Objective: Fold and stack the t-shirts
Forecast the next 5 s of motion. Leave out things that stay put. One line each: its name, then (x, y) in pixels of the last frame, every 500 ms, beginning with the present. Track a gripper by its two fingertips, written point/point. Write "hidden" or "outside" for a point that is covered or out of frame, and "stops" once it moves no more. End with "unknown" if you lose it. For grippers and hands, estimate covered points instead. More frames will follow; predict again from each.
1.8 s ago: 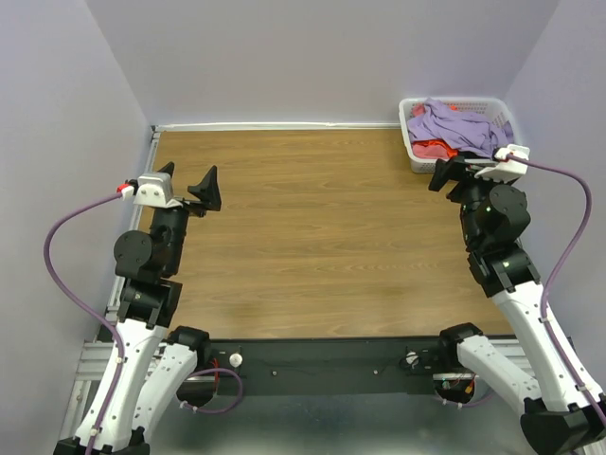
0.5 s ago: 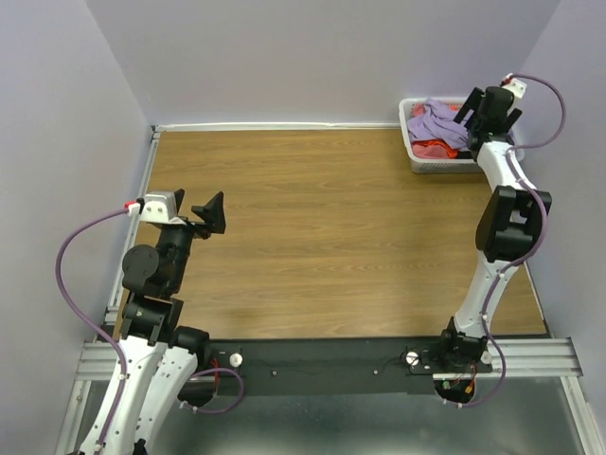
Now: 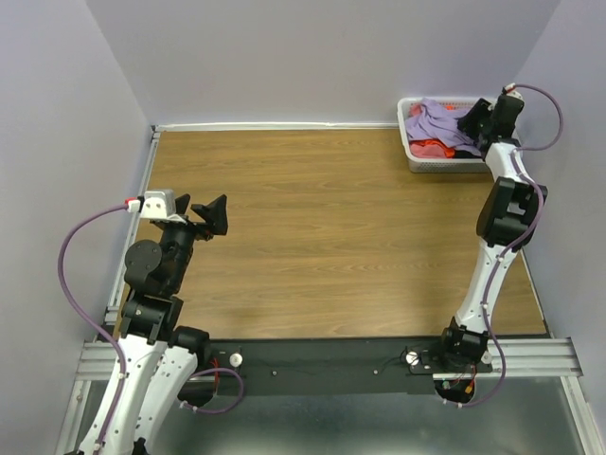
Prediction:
lavender t-shirt: (454, 128) (446, 126) (450, 126) (420, 149) (314, 216) (271, 243) (271, 243) (271, 243) (287, 234) (299, 230) (290, 179)
robot's left gripper: (190, 194)/(223, 194) (205, 184)/(236, 186) (216, 174)/(247, 178) (219, 170)/(249, 175) (217, 170)/(247, 174) (227, 187)/(254, 186) (235, 231)/(261, 225) (235, 246)/(259, 239) (248, 218)/(248, 218) (206, 205)/(206, 205) (198, 169)/(198, 169)
robot's right gripper: (456, 122)/(468, 129) (457, 113)/(457, 113) (466, 99)/(466, 99) (384, 117)/(384, 117) (281, 208)/(293, 199) (319, 196)/(335, 191) (305, 212)/(321, 210) (302, 204)/(308, 204) (346, 204)/(346, 204) (390, 217)/(390, 217) (405, 183)/(405, 183)

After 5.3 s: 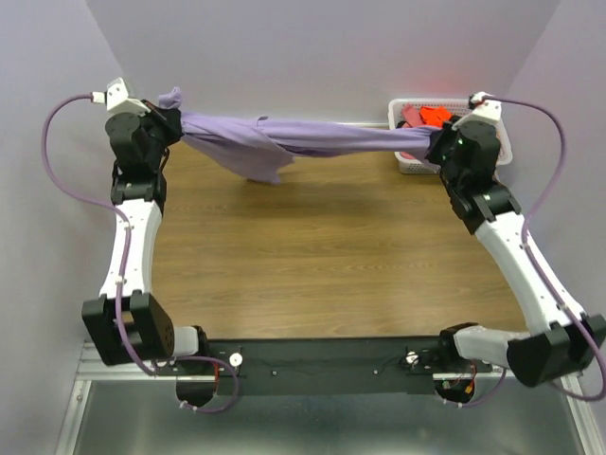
lavender t-shirt: (284, 142) (305, 204) (304, 204) (304, 204) (303, 215) (302, 239) (301, 248) stops
robot's left gripper: (175, 111)/(175, 111) (196, 227)/(211, 214) (204, 195)/(224, 186) (229, 195)/(248, 192) (228, 222)/(247, 219) (224, 248)/(249, 241) (202, 200)/(221, 193) (206, 197)/(220, 193) (214, 196)/(228, 193) (216, 193)/(227, 190) (223, 190)/(223, 190)
robot's right gripper: (436, 134)/(436, 134) (420, 200)/(436, 205) (371, 215)/(387, 216) (359, 226)/(374, 226) (365, 250)/(381, 251) (373, 263)/(391, 266) (376, 234)/(395, 236) (376, 237)/(395, 238) (377, 237)/(396, 240) (377, 237)/(397, 239) (381, 231)/(400, 233)

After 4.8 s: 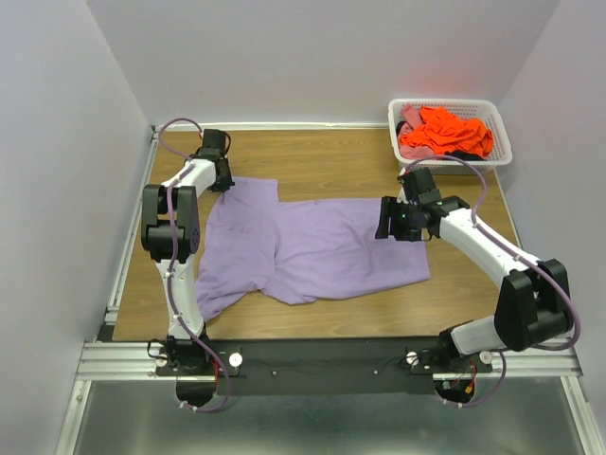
lavender t-shirt: (301, 248) (301, 248) (301, 248) (301, 248) (301, 248) (301, 247) (301, 242) (302, 138) (298, 136) (275, 158) (300, 218)
robot's left gripper: (223, 190)/(223, 190) (223, 190)/(223, 190) (223, 190)/(223, 190) (223, 190)/(223, 190) (223, 190)/(223, 190) (223, 190)/(223, 190) (217, 175)/(217, 175) (164, 61)/(164, 61) (137, 67)/(137, 67) outside (151, 62)/(151, 62)
robot's right gripper: (377, 236)/(396, 238) (398, 214)/(411, 216) (409, 195)/(421, 198) (405, 197)/(416, 201) (404, 198)/(416, 201) (409, 199)/(409, 199) (412, 181)/(412, 181) (447, 91)/(447, 91) (469, 94)/(469, 94) (533, 103)/(533, 103) (467, 103)/(467, 103)

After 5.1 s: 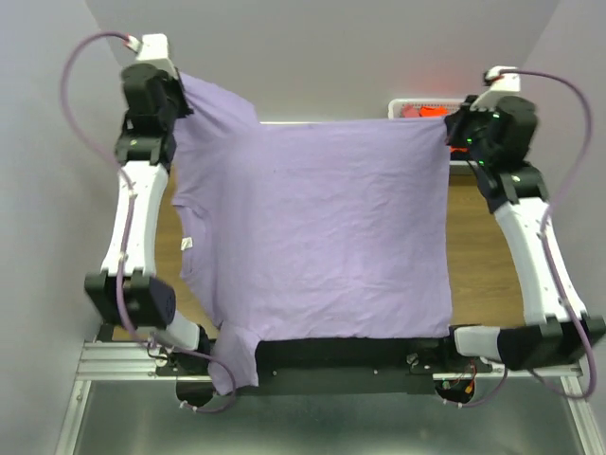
lavender t-shirt: (305, 230) (308, 261) (308, 260) (308, 261) (308, 266) (308, 271) stops
robot's left gripper: (179, 90)/(179, 90) (220, 159)/(220, 159) (223, 155)/(223, 155) (219, 163)/(219, 163) (214, 179)/(214, 179) (213, 204)/(213, 204) (216, 229)/(216, 229) (216, 229)/(216, 229) (211, 236)/(221, 231) (214, 211)/(221, 208) (227, 215)/(228, 215)
robot's right gripper: (448, 119)/(448, 119) (419, 181)/(419, 181) (418, 175)/(418, 175) (424, 178)/(424, 178) (426, 191)/(426, 191) (431, 209)/(431, 209) (429, 223)/(429, 223) (427, 235)/(428, 236) (422, 232)/(436, 239) (416, 213)/(428, 218) (419, 218)/(426, 222)

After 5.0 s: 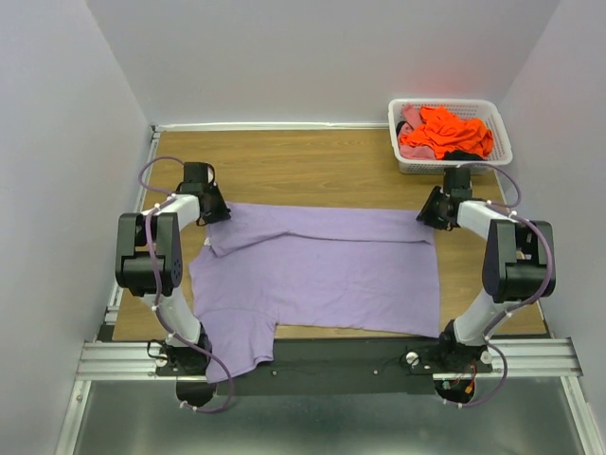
lavender t-shirt: (310, 274) (324, 254) stops
robot's left gripper: (227, 215)/(228, 215) (227, 203)/(235, 200) (251, 192)/(275, 191) (263, 206)/(284, 206) (270, 214)/(289, 214) (278, 238)/(297, 240) (279, 236)/(298, 238) (241, 243)/(253, 239) (244, 241)/(253, 238) (245, 247)/(253, 244) (245, 247)/(253, 244)
robot's right gripper: (419, 218)/(426, 222) (429, 197)/(437, 203) (397, 198)/(415, 206) (394, 207)/(411, 214) (394, 209)/(411, 216) (394, 210)/(411, 217) (378, 212)/(394, 218) (322, 229)/(328, 231) (298, 232)/(301, 234) (298, 236)/(301, 238) (294, 240)/(295, 241)

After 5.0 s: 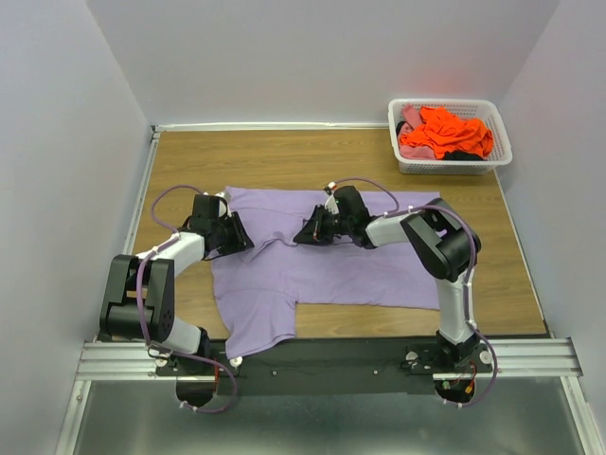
lavender t-shirt: (324, 254) (324, 254) (324, 254) (324, 254) (323, 246) (328, 234) stops
robot's left gripper: (245, 247)/(253, 244) (243, 247)/(251, 244) (239, 249)/(249, 246) (235, 210)/(248, 206) (238, 205)/(250, 201) (242, 192)/(255, 187) (202, 198)/(230, 189) (204, 254)/(230, 243) (211, 265)/(228, 257) (222, 264)/(224, 263) (229, 263)/(229, 263)
robot's right gripper: (294, 240)/(295, 241) (301, 244)/(301, 244) (308, 241)/(309, 242) (375, 201)/(387, 206) (420, 206)/(431, 213) (424, 189)/(435, 197) (430, 188)/(451, 200) (426, 199)/(450, 211) (421, 215)/(445, 227) (419, 223)/(443, 235) (423, 243)/(448, 259)

